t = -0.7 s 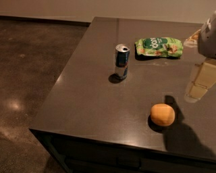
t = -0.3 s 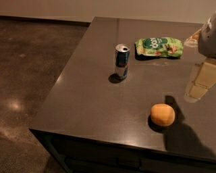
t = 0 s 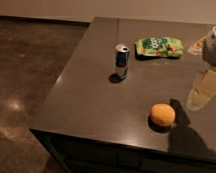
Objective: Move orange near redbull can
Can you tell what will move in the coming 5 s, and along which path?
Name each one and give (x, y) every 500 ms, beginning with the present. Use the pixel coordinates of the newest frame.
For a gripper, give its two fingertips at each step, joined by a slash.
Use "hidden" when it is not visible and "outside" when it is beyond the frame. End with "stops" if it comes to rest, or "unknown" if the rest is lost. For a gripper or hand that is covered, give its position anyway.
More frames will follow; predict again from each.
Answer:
orange: (163, 115) (163, 115) (163, 115) (163, 115) (163, 115) (162, 115) (158, 106) (152, 95) (143, 87) (137, 82) (134, 81)
robot gripper: (189, 51)/(191, 108) (185, 67)/(186, 124) (179, 78)/(180, 132) (172, 86)/(173, 136) (165, 94)/(166, 141) (160, 102)/(159, 127) (156, 94)/(154, 116) (151, 85)/(147, 104) (144, 78)/(139, 96) (138, 73)/(133, 91) (136, 72)/(130, 89)

